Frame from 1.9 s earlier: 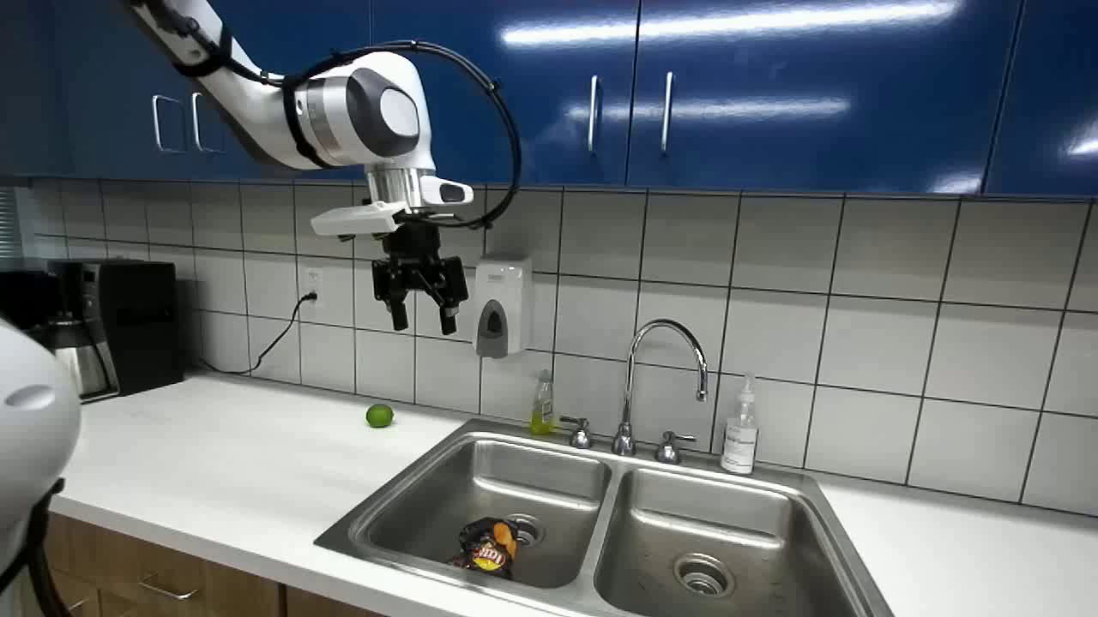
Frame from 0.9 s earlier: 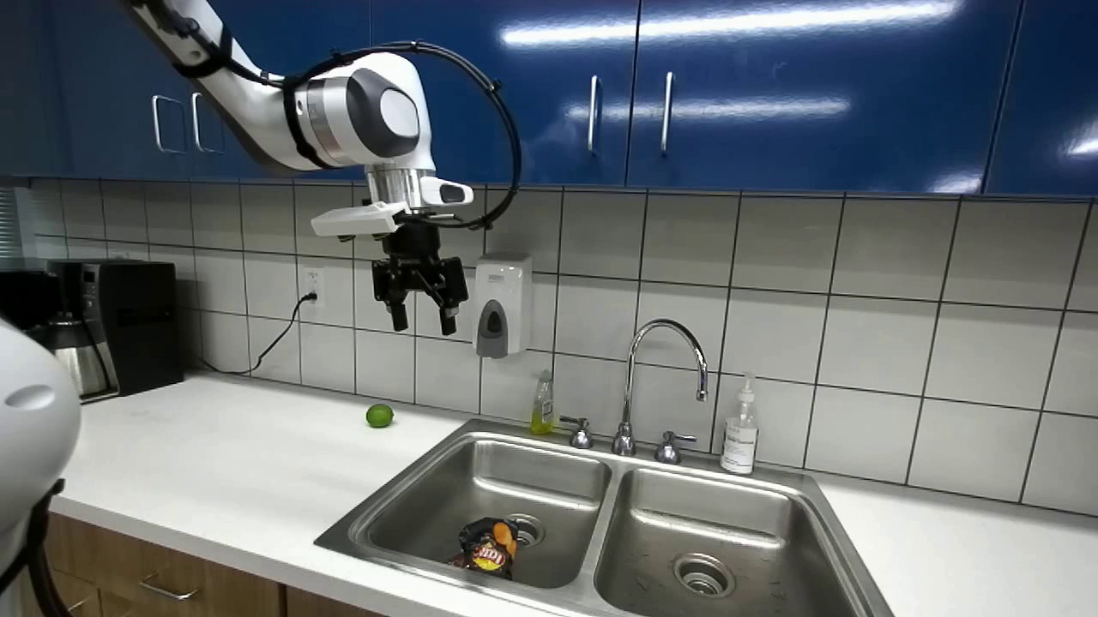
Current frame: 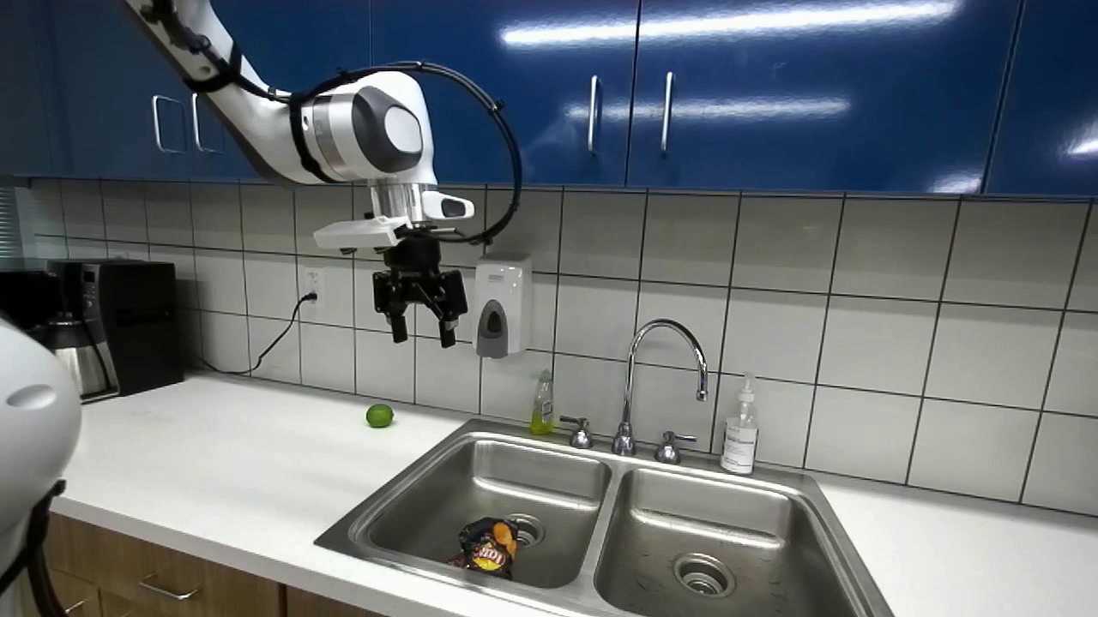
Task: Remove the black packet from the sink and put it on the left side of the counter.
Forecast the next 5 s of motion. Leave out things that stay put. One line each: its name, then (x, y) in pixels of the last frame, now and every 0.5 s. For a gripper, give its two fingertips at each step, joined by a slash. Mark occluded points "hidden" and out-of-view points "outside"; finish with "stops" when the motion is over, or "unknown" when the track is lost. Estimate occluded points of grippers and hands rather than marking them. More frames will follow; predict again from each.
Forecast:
gripper: (450, 345)/(403, 342) (455, 383)/(410, 377) (472, 420)/(429, 413) (482, 467)/(440, 457) (482, 484)/(442, 475) (494, 502)/(455, 493) (503, 529)/(465, 520) (502, 543)/(464, 533) (506, 554)/(468, 545) (507, 560)/(471, 550) (496, 558)/(479, 553)

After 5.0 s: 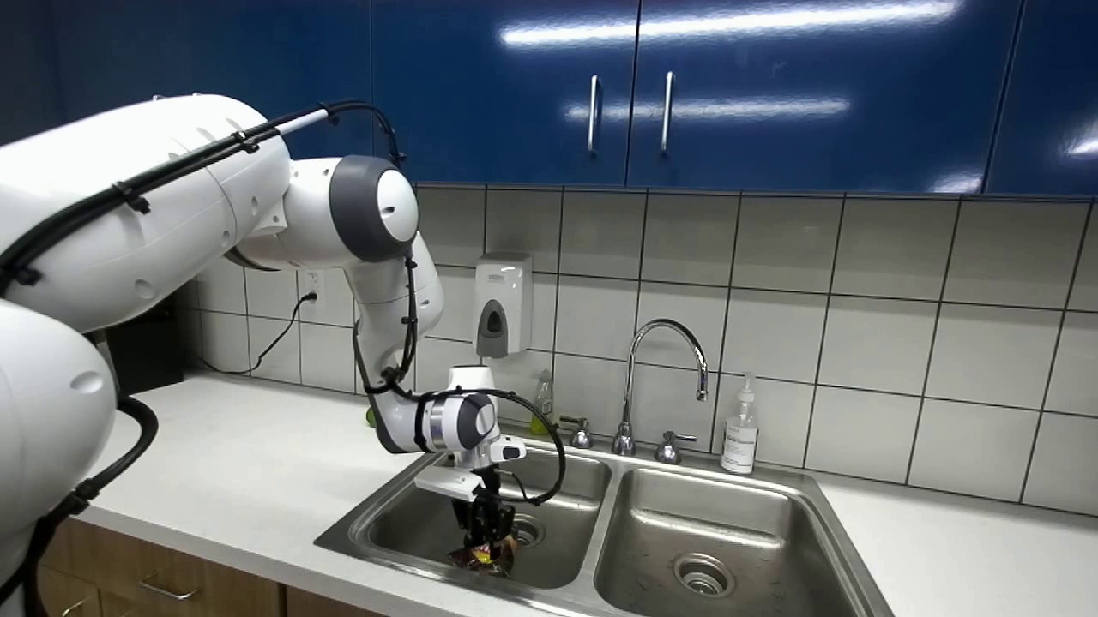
black snack packet: (486, 550) (482, 544) (486, 527) (490, 510) (497, 490) (498, 470) (467, 457) (399, 451) (336, 461) (291, 476) (266, 488)
gripper: (496, 558)/(479, 553) (487, 548)/(485, 547) (482, 544)/(481, 544) (490, 523)/(489, 522) (501, 492)/(500, 491) (506, 476)/(504, 475) (484, 455)/(482, 454) (407, 452)/(405, 452) (346, 461)/(343, 461) (299, 474)/(296, 474) (273, 489)/(271, 490)

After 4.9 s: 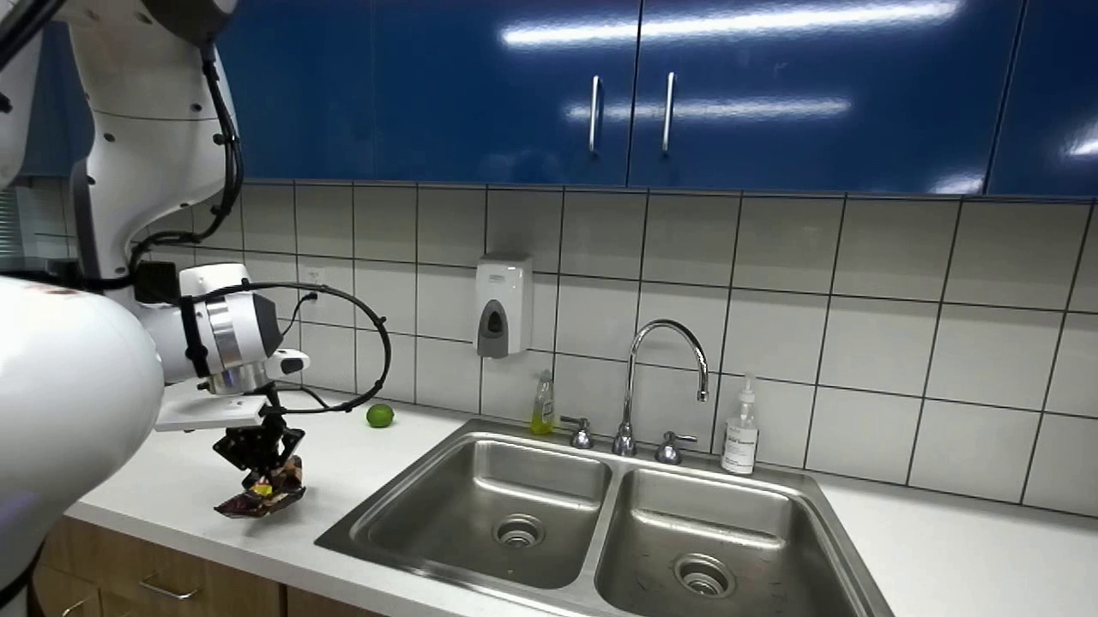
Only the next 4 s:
gripper: (274, 488)/(272, 488) (276, 494)/(274, 494) (280, 488)/(277, 488) (300, 483)/(270, 487) (310, 468)/(264, 472) (322, 459)/(276, 460) (355, 441)/(313, 439) (373, 438)/(329, 435) (375, 434)/(326, 432)

